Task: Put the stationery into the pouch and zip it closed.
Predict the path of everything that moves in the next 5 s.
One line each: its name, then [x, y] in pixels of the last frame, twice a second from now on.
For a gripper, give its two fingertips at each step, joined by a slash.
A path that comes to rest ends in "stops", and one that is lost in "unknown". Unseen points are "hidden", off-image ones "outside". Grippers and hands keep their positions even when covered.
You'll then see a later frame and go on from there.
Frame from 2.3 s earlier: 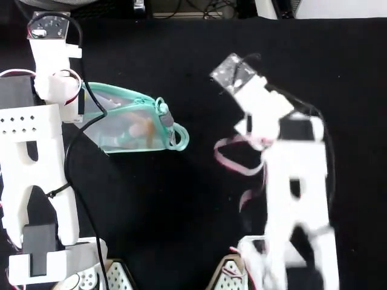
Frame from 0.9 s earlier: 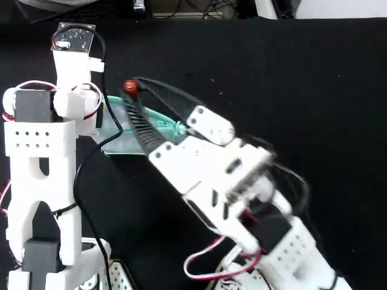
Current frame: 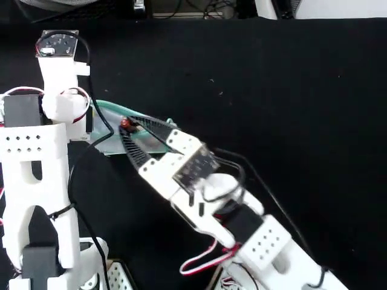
red pen: [132, 127] [133, 120] [134, 121] [135, 123] [135, 124] [136, 114] [135, 109] [133, 120] [130, 123] [126, 125] [124, 129]
left gripper: [88, 116]/[91, 114] [89, 116]/[93, 114] [88, 116]/[92, 114] [88, 116]/[92, 114] [88, 116]/[91, 114] [89, 114]/[93, 111] [90, 113]/[93, 110] [88, 114]/[92, 112] [88, 113]/[92, 111] [90, 112]/[94, 109] [90, 109]/[94, 106]
right gripper: [119, 126]/[129, 117] [116, 110]/[125, 100] [119, 113]/[129, 103] [122, 116]/[132, 106] [125, 120]/[135, 109] [126, 105]/[138, 95] [125, 99]/[136, 90] [126, 121]/[141, 98] [146, 128]/[168, 96] [151, 126]/[176, 93] [150, 136]/[167, 108]

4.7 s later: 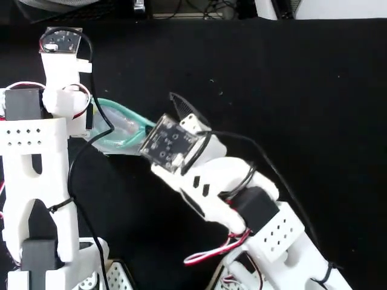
translucent teal zipper pouch: [129, 129] [127, 129] [126, 127] [127, 127] [127, 129] [122, 122] [125, 120] [127, 123] [124, 129] [120, 131] [119, 131]
red pen: [124, 127] [125, 129] [125, 129] [125, 127] hidden [119, 121] [123, 122] [119, 127] [116, 134] [114, 137] [113, 137]
left gripper: [90, 112]/[94, 109] [90, 106]/[94, 104] [91, 101]/[96, 98] [95, 102]/[99, 99] [94, 105]/[98, 103] [89, 118]/[94, 116] [88, 119]/[93, 116] [87, 115]/[92, 112] [86, 117]/[90, 114] [82, 116]/[86, 114] [81, 116]/[85, 114]
right gripper: [146, 127]/[170, 93] [152, 142]/[165, 117] [156, 149]/[162, 131] [155, 141]/[164, 125] [152, 131]/[165, 121] [149, 134]/[162, 123] [149, 130]/[161, 120] [148, 133]/[161, 121] [150, 146]/[161, 130] [157, 155]/[164, 141] [157, 155]/[163, 146]

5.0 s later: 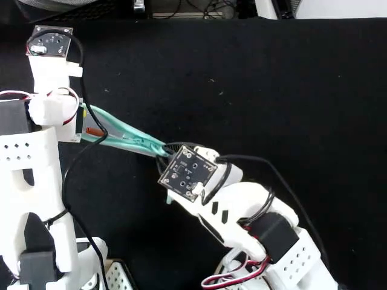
translucent teal zipper pouch: [119, 131] [120, 131] [122, 128] [122, 126] [122, 126] [120, 124] [116, 119] [115, 124] [117, 136] [119, 144] [119, 141]
red pen: [113, 137] [113, 136] [113, 134] [113, 132] [112, 133] [113, 133] [113, 132] [114, 140] [116, 155] [122, 167] [125, 167]
left gripper: [81, 116]/[85, 114] [81, 115]/[85, 113] [81, 115]/[85, 112] [80, 114]/[84, 112] [80, 114]/[84, 112] [79, 114]/[83, 112] [74, 115]/[79, 112] [62, 114]/[73, 112] [45, 114]/[66, 111] [40, 109]/[66, 105] [41, 111]/[68, 109]
right gripper: [157, 155]/[163, 146] [158, 151]/[165, 139] [160, 132]/[166, 121] [156, 126]/[163, 116] [155, 125]/[162, 117] [151, 119]/[157, 111] [142, 102]/[148, 93] [137, 96]/[143, 86] [136, 97]/[142, 88] stops

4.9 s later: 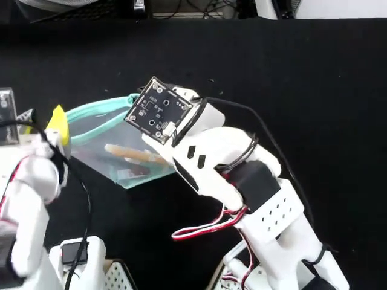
translucent teal zipper pouch: [119, 141] [119, 141] [118, 147] [115, 144] [111, 138] [106, 133] [111, 137] [116, 137] [117, 121] [135, 133] [117, 134]
red pen: [125, 167] [125, 167] [126, 167] [125, 163] [124, 157] [122, 152] [126, 157] [129, 156] [122, 132] hidden [123, 154]
left gripper: [34, 109]/[59, 105] [70, 120]/[103, 127] [48, 102]/[73, 97] [58, 106]/[87, 105] [76, 116]/[113, 123] [94, 126]/[139, 140] [101, 127]/[144, 147] [104, 125]/[144, 148] [83, 112]/[128, 124] [91, 117]/[134, 132] [108, 121]/[148, 144]
right gripper: [133, 98]/[139, 89] [134, 98]/[140, 89] [123, 114]/[128, 104] [123, 113]/[128, 102] [125, 107]/[131, 96] [128, 100]/[134, 89] [125, 102]/[132, 90] [123, 103]/[129, 92] stops

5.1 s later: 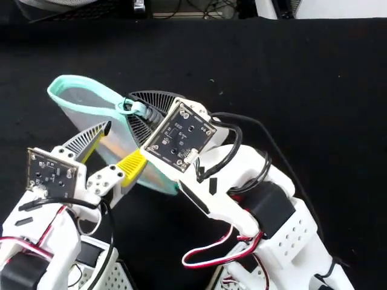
translucent teal zipper pouch: [112, 133] [114, 133] [121, 123] [125, 128] [118, 134] [112, 128] [114, 128] [115, 133] [117, 134] [113, 143] [109, 149]
red pen: [123, 154] [122, 148] [118, 121] [122, 112] [119, 118] [114, 118] [116, 118] [118, 124] [120, 126] [116, 144] hidden
left gripper: [111, 121]/[151, 146] [108, 119]/[149, 142] [108, 112]/[149, 132] [104, 106]/[141, 122] [100, 106]/[122, 115] [103, 108]/[114, 112] [105, 109]/[115, 112] [108, 107]/[116, 111] [109, 108]/[118, 112] [108, 112]/[117, 115] [106, 115]/[115, 120]
right gripper: [123, 105]/[129, 94] [123, 106]/[129, 94] [122, 110]/[128, 99] [116, 118]/[122, 107] [115, 120]/[120, 109] [118, 116]/[123, 106] [118, 115]/[123, 105] [115, 115]/[122, 105] [122, 104]/[129, 93] [129, 96]/[137, 85] [130, 90]/[138, 79]

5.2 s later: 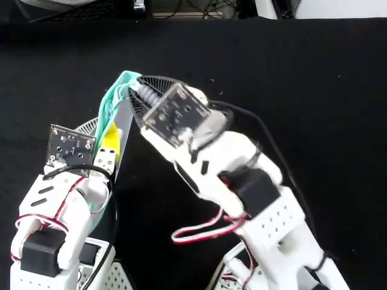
translucent teal zipper pouch: [108, 150] [108, 150] [113, 143] [121, 127] [120, 130] [123, 131] [126, 133] stops
left gripper: [105, 116]/[114, 121] [106, 117]/[114, 123] [109, 115]/[117, 118] [111, 109]/[120, 111] [111, 115]/[120, 117] [117, 119]/[126, 123] [123, 121]/[131, 128] stops
right gripper: [129, 88]/[137, 77] [129, 82]/[137, 72] [127, 83]/[135, 72] [122, 91]/[130, 79] [122, 109]/[130, 98] [130, 120]/[138, 109] [133, 127]/[141, 116] [136, 128]/[144, 116] [139, 132]/[147, 120] stops

